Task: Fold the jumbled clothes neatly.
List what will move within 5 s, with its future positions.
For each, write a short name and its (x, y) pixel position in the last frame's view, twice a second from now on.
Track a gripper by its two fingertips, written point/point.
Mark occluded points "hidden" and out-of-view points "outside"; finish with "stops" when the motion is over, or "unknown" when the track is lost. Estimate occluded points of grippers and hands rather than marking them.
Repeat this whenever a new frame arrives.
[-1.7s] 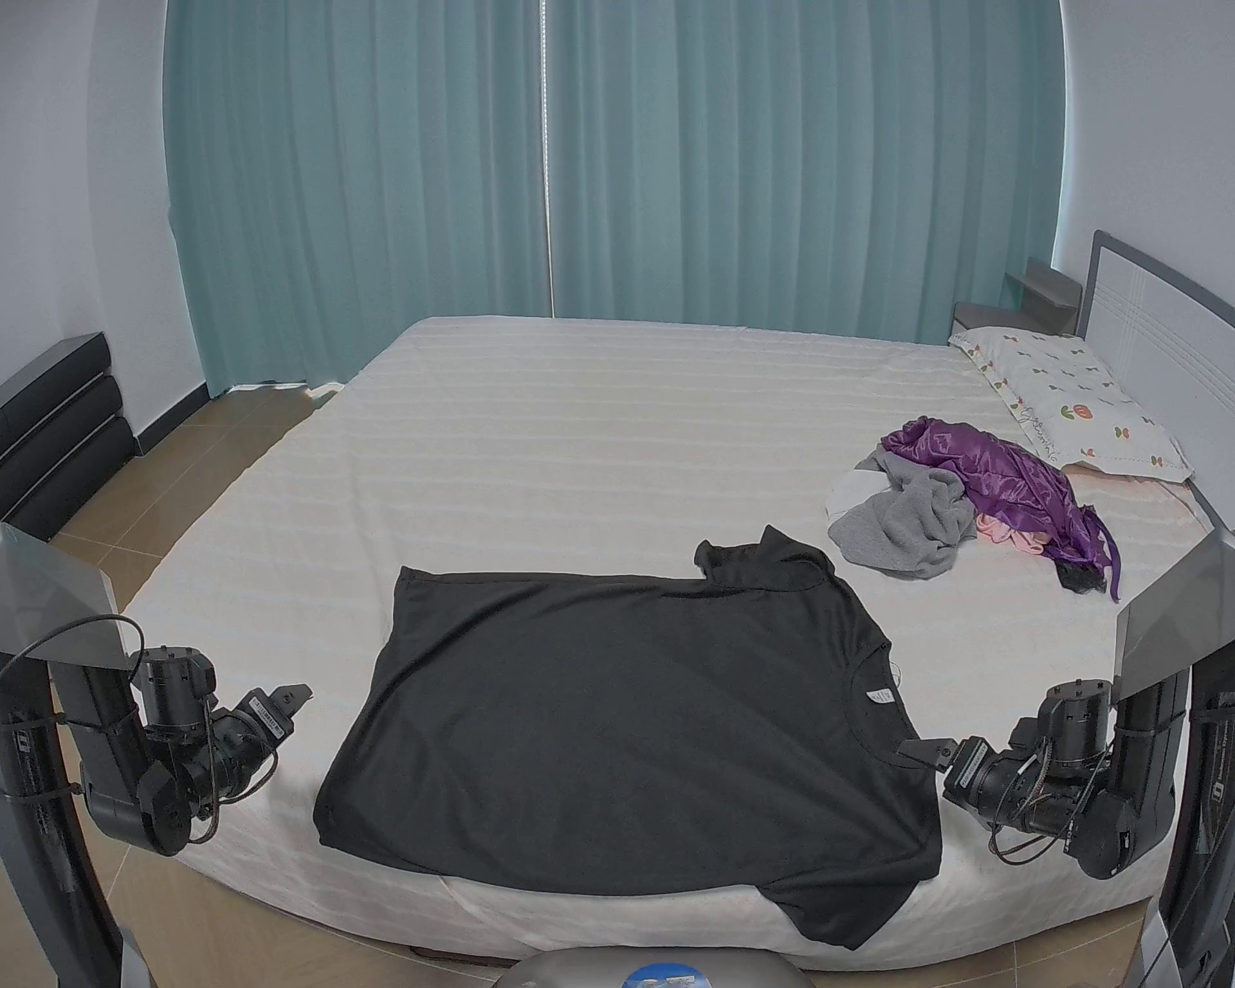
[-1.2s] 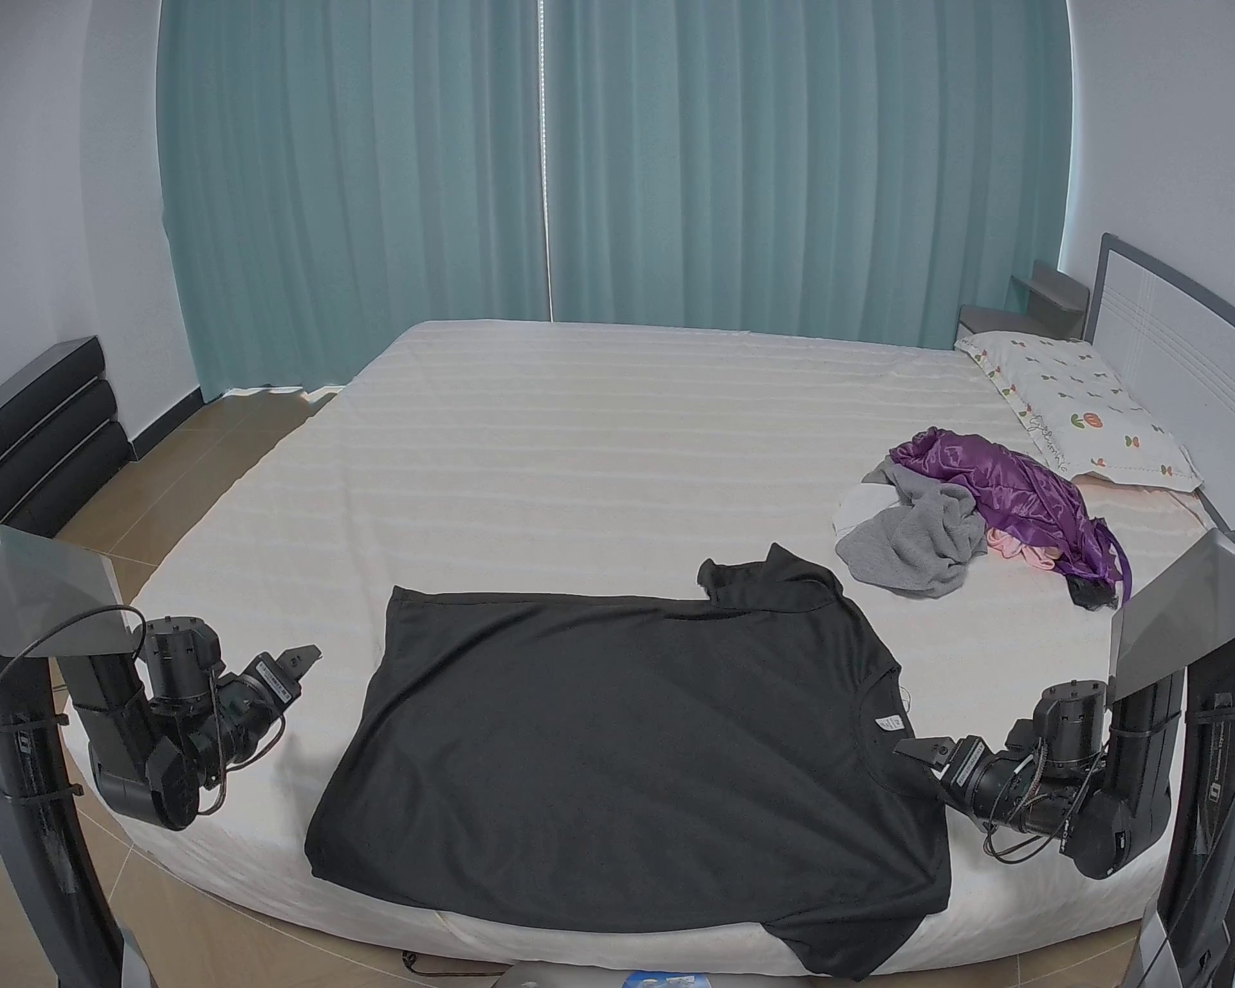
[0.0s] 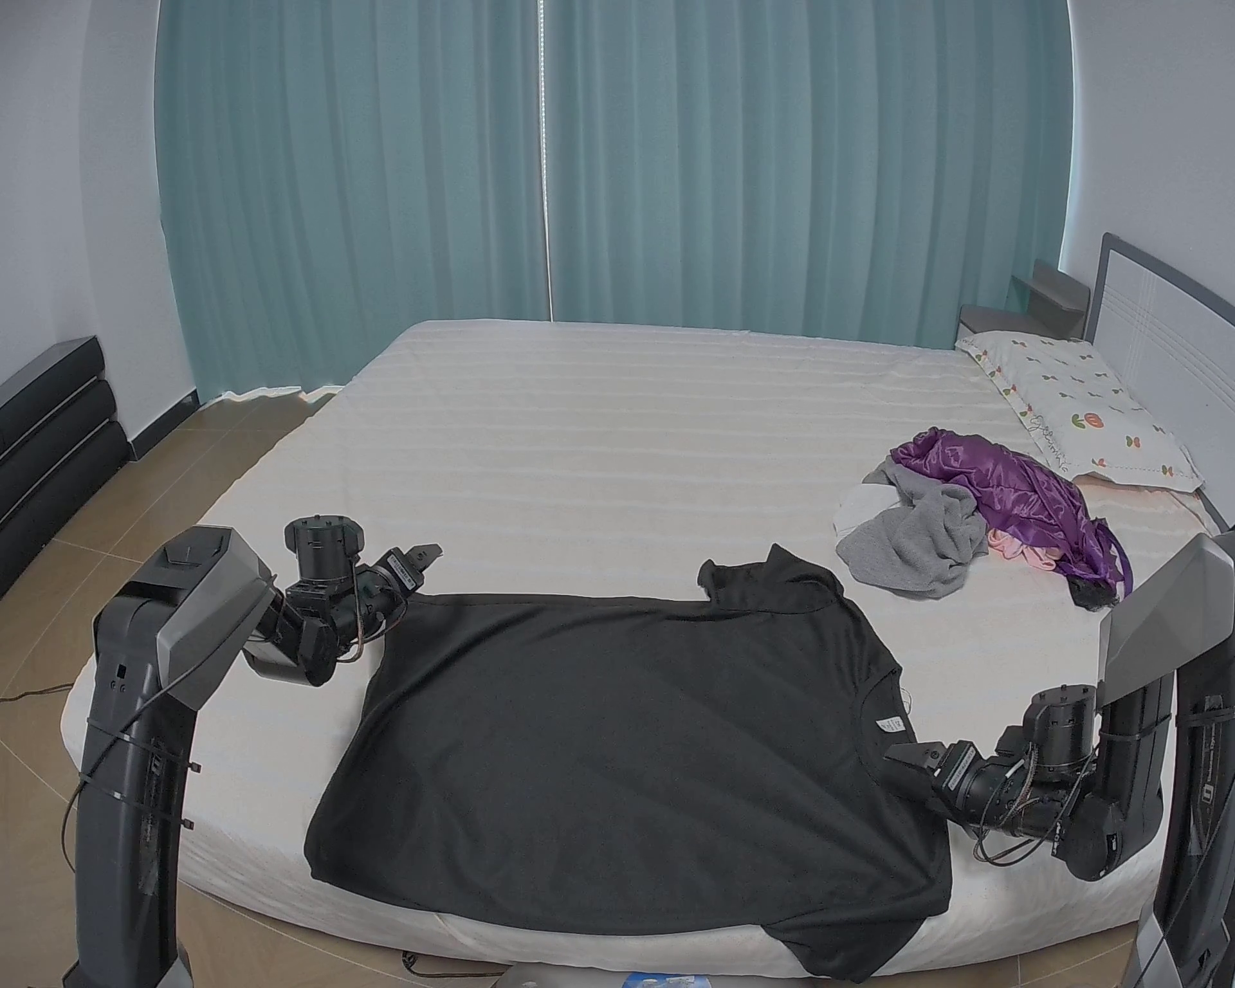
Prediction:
black T-shirt: (646, 760) (646, 760) (646, 760) (645, 759) (643, 756) (643, 756) (644, 760) (645, 760) (645, 760) (645, 739) (645, 723)
robot's left gripper: (387, 592)/(435, 549) (385, 598)/(432, 557) (380, 606)/(427, 564) (400, 582)/(403, 579) (386, 563)/(389, 561) (383, 564)/(386, 561) (367, 585)/(405, 550) (348, 609)/(395, 564) (314, 655)/(363, 602) (310, 726)/(360, 671) (314, 766)/(366, 716)

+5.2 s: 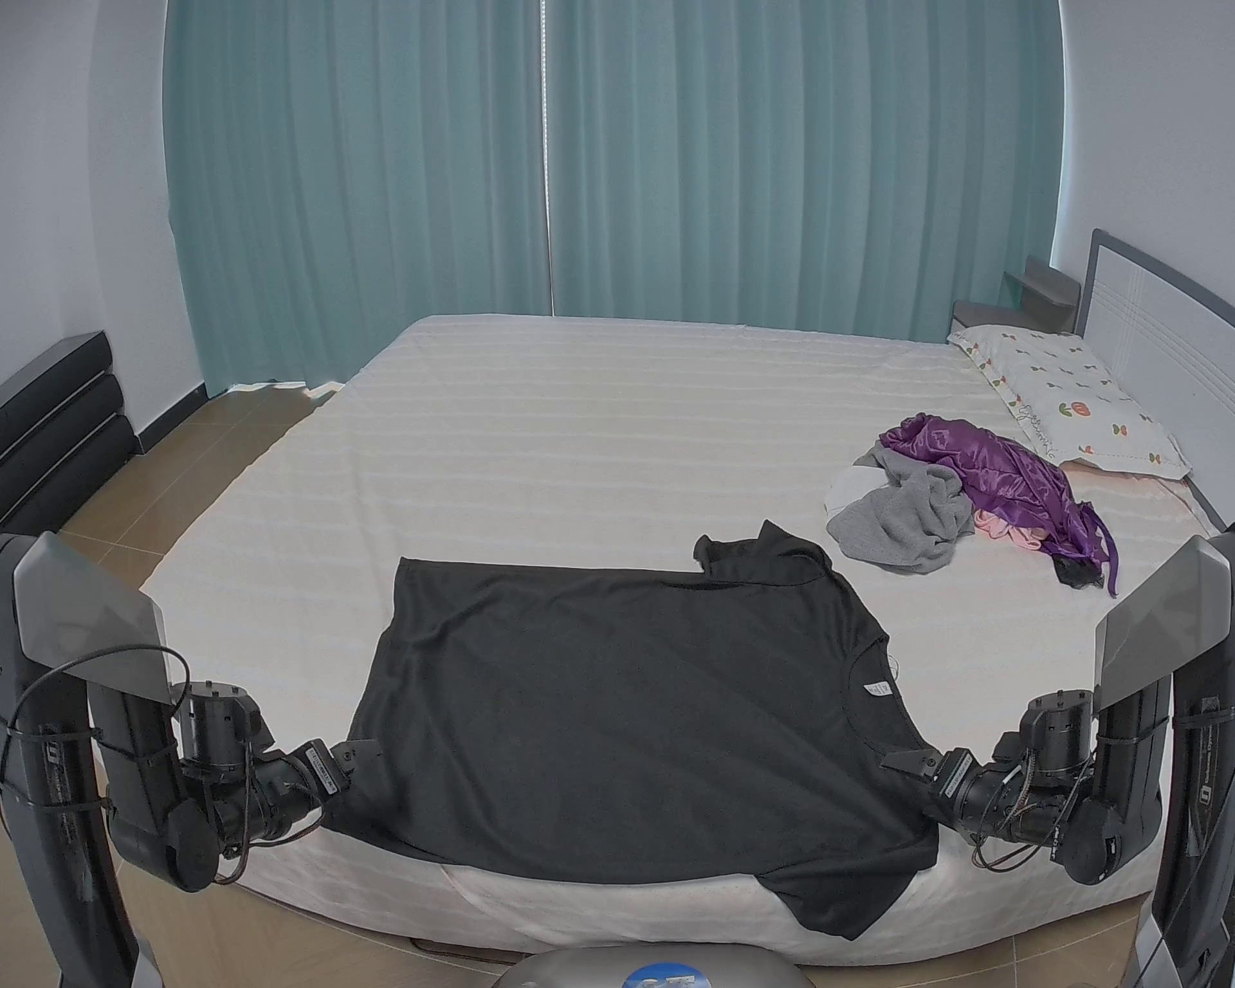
robot's left gripper: (314, 780)/(373, 743) (318, 789)/(377, 772) (329, 801)/(387, 784) (322, 771)/(378, 754) (324, 778)/(378, 769) (329, 794)/(332, 793) (313, 790)/(360, 781) (319, 767)/(379, 760) (338, 790)/(401, 789) (332, 796)/(395, 796) (324, 802)/(388, 804)

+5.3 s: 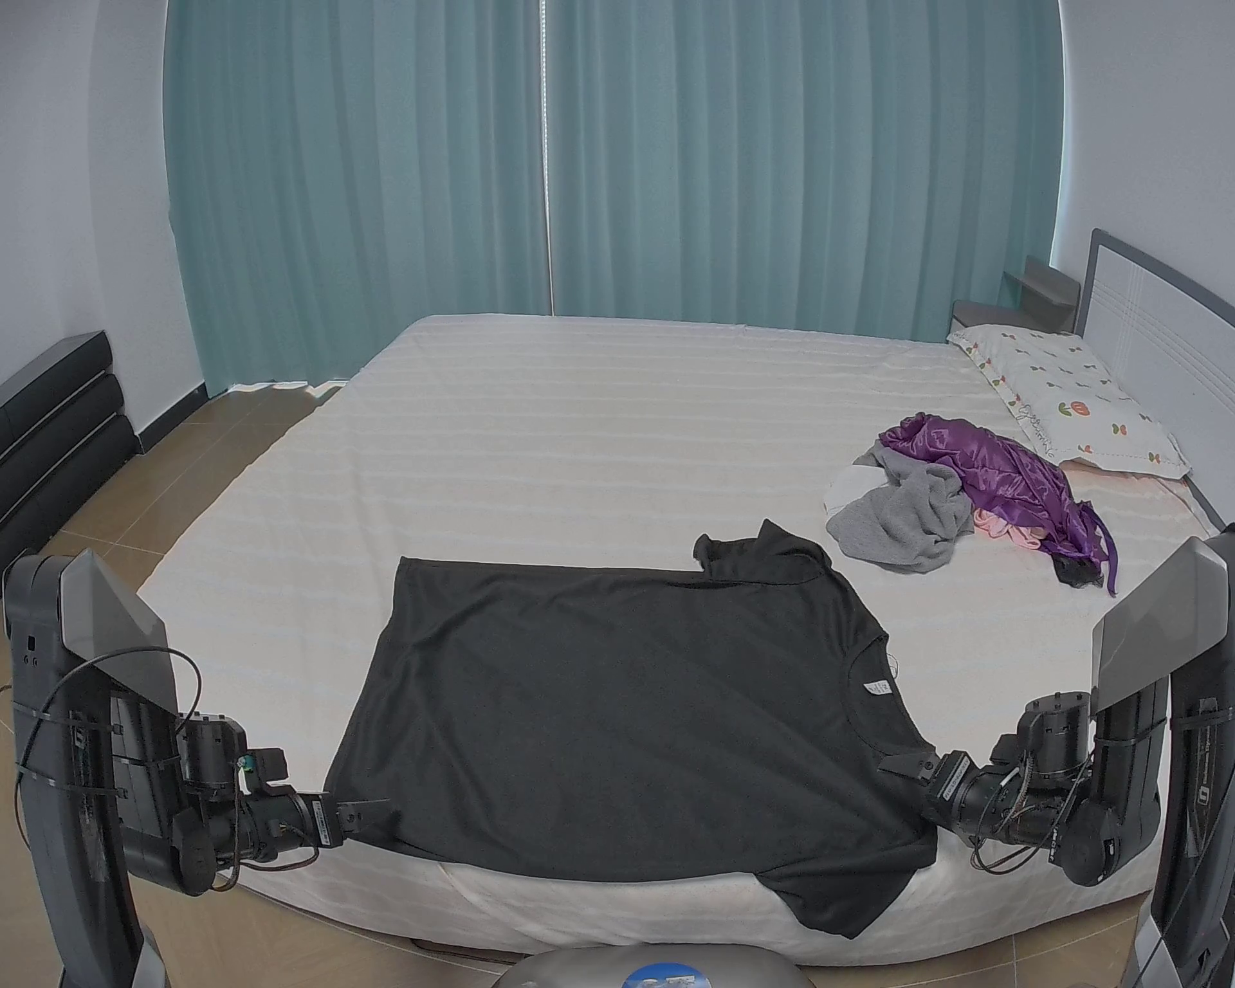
robot's left gripper: (322, 801)/(386, 802) (326, 796)/(384, 797) (332, 794)/(336, 794) (329, 802)/(337, 802) (305, 806)/(366, 800) (304, 805)/(365, 799) (304, 806)/(365, 800) (305, 804)/(365, 795) (314, 806)/(375, 800) (339, 768)/(401, 764) (357, 751)/(399, 747)
robot's right gripper: (885, 765)/(927, 811) (885, 765)/(927, 811) (885, 765)/(927, 811) (881, 769)/(925, 811) (880, 758)/(929, 797) (893, 757)/(943, 793) (901, 767)/(925, 781) (917, 716)/(920, 718) (917, 689)/(919, 691) stops

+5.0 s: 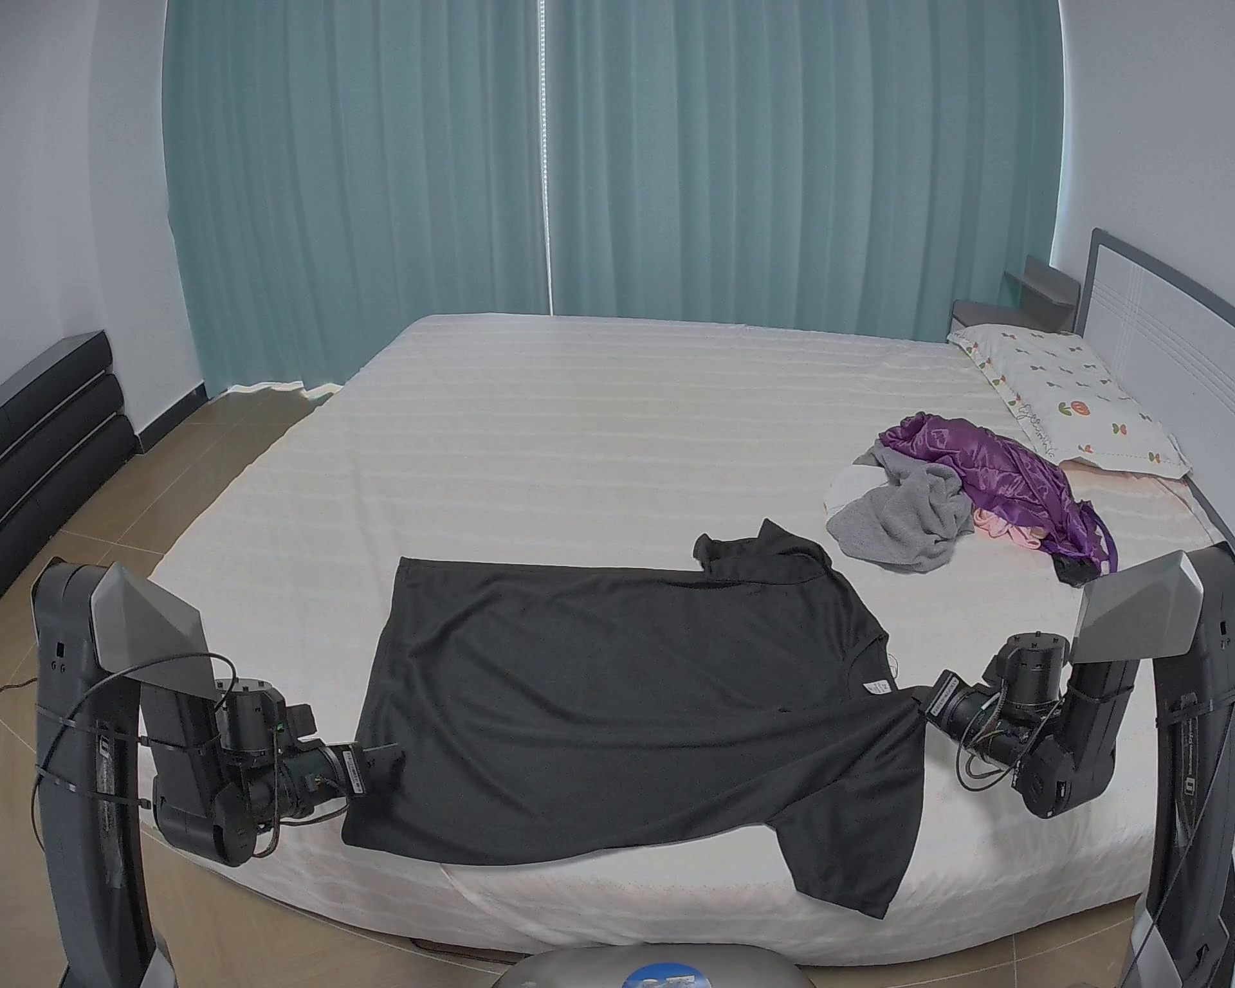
robot's left gripper: (357, 751)/(399, 747) (368, 713)/(372, 712) (362, 697)/(365, 696) (366, 699)/(387, 692) (336, 733)/(390, 706) (336, 790)/(397, 776) (350, 785)/(415, 774) (370, 792)/(374, 791) (362, 794)/(366, 793) stops
robot's right gripper: (920, 693)/(922, 695) (921, 683)/(923, 685) (922, 670)/(924, 672) (916, 679)/(919, 682) (917, 690)/(919, 692) (920, 693)/(922, 696) (918, 694)/(920, 697) (919, 693)/(921, 696) (914, 687)/(922, 697) (908, 711)/(950, 749) (882, 802)/(933, 820)

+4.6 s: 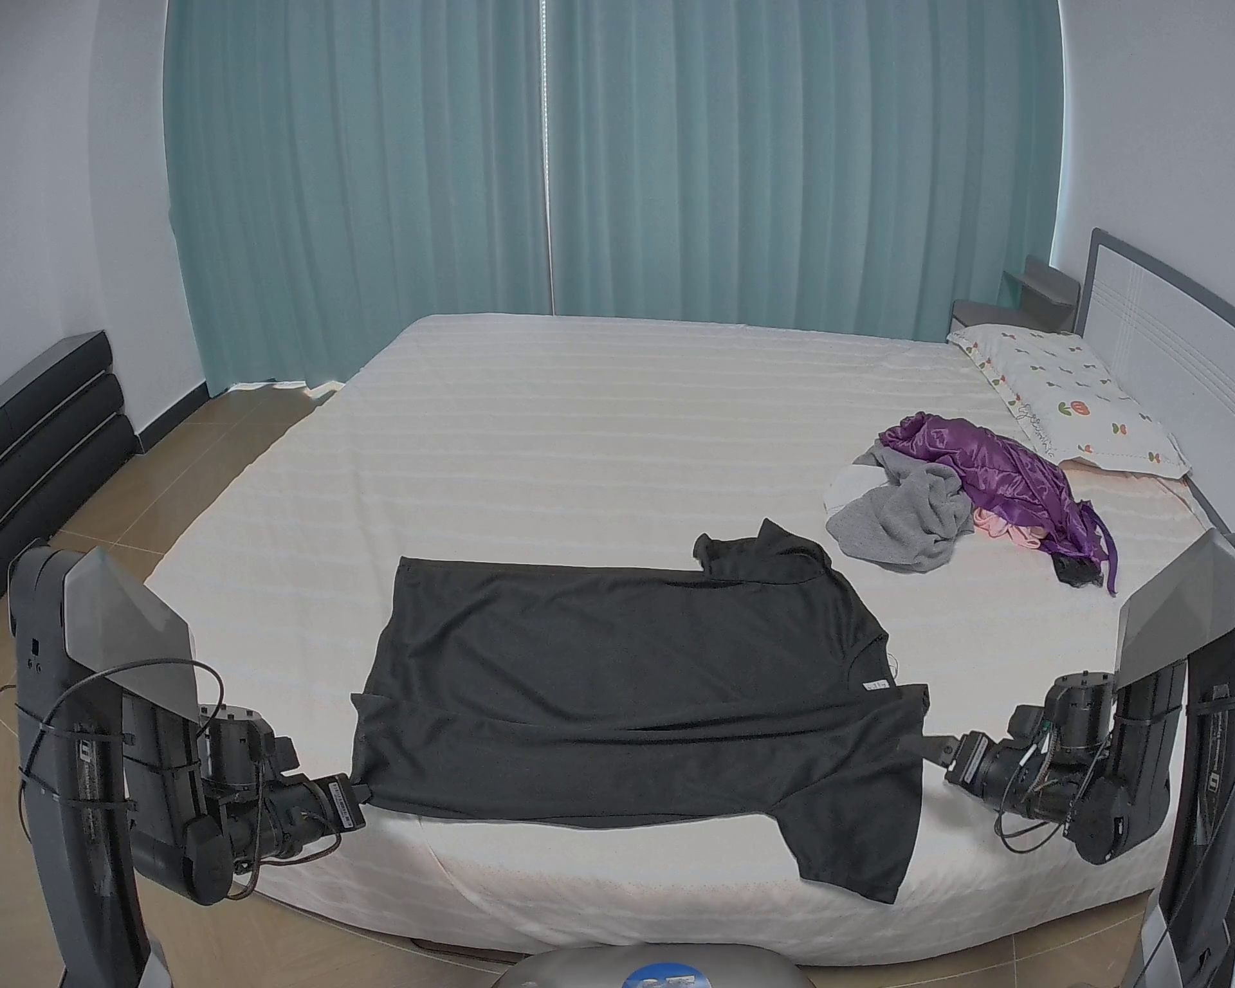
black T-shirt: (645, 695) (645, 695) (645, 695) (645, 695) (646, 695) (646, 695) (647, 705) (648, 716) (652, 723) stops
robot's left gripper: (361, 789)/(365, 788) (360, 787)/(365, 786) (361, 785)/(365, 784) (361, 785)/(365, 784) (355, 781)/(359, 780) (332, 771)/(336, 771) (327, 794)/(332, 794) (325, 822)/(329, 824) (327, 832)/(331, 833) (316, 834)/(386, 852) (333, 777)/(396, 777)
robot's right gripper: (904, 741)/(949, 773) (878, 803)/(929, 821) (866, 785)/(916, 805) (898, 796)/(904, 798) (916, 801)/(919, 803) (933, 795)/(935, 797) (940, 828)/(943, 829) (953, 854)/(956, 854) (962, 876)/(965, 875) stops

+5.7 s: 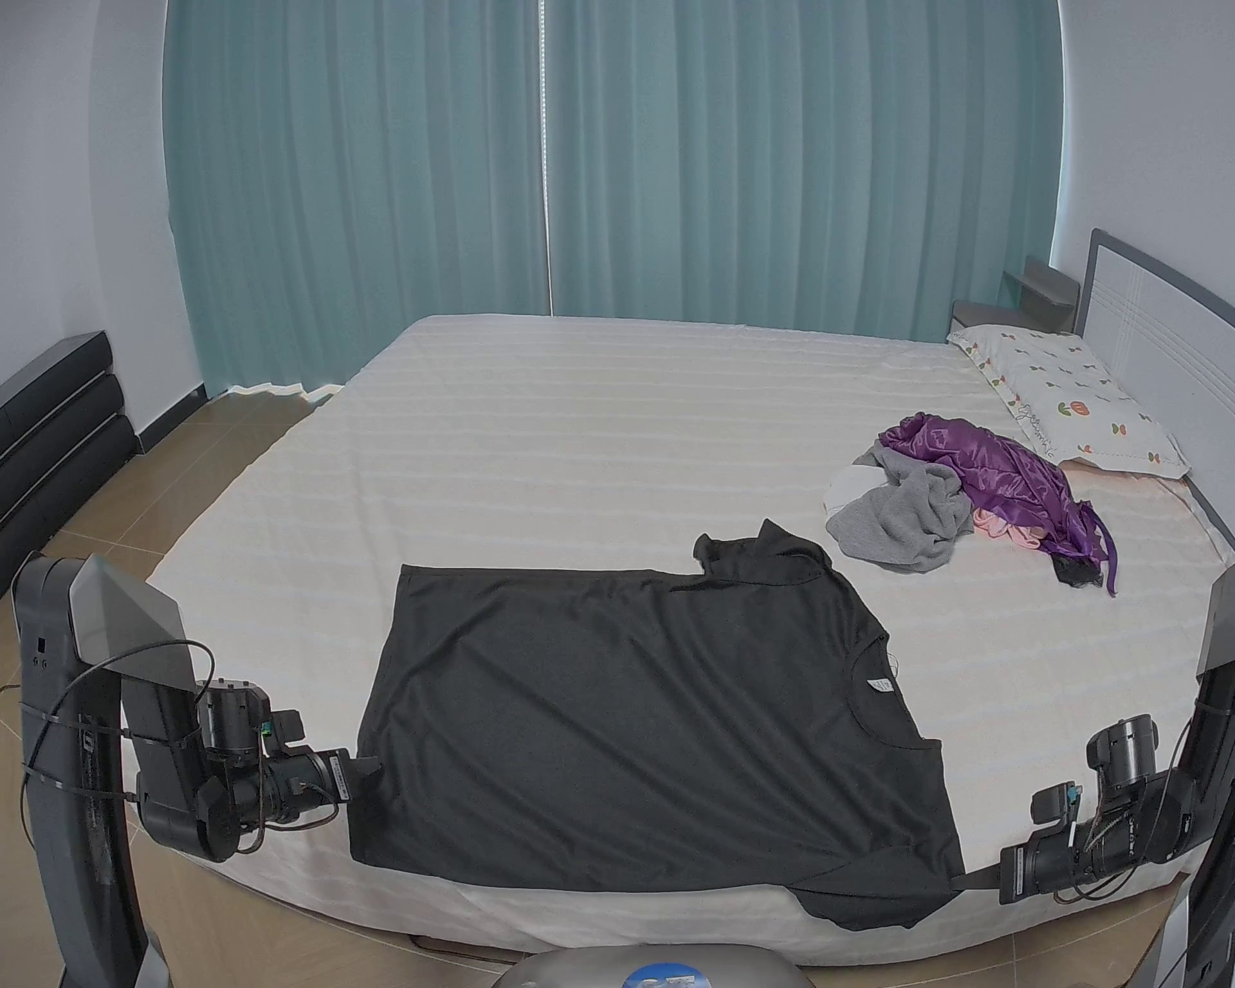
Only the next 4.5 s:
robot's left gripper: (360, 761)/(376, 758) (352, 746)/(356, 745) (350, 703)/(354, 702) (354, 695)/(357, 694) (332, 719)/(387, 700) (316, 772)/(375, 764) (334, 818)/(401, 831) (349, 810)/(417, 823) (371, 826)/(376, 826) (354, 834)/(359, 835)

